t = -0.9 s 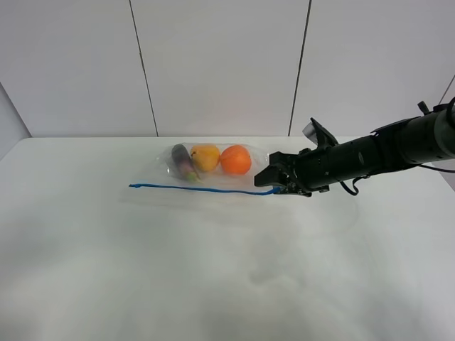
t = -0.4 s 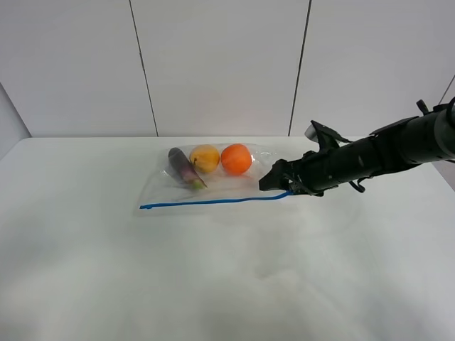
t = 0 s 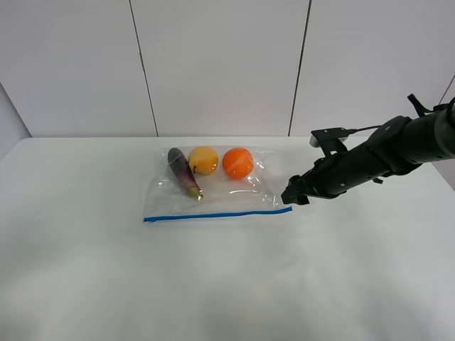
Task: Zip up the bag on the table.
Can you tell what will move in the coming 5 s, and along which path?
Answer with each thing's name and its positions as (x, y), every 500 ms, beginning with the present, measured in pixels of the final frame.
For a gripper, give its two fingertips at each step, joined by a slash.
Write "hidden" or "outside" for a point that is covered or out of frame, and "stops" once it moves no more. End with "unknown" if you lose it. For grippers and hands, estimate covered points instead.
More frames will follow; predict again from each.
black robot gripper: (286, 202)/(301, 204) (304, 197)/(315, 201) (327, 194)/(338, 195) (351, 191)/(361, 189) outside outside outside outside outside outside outside

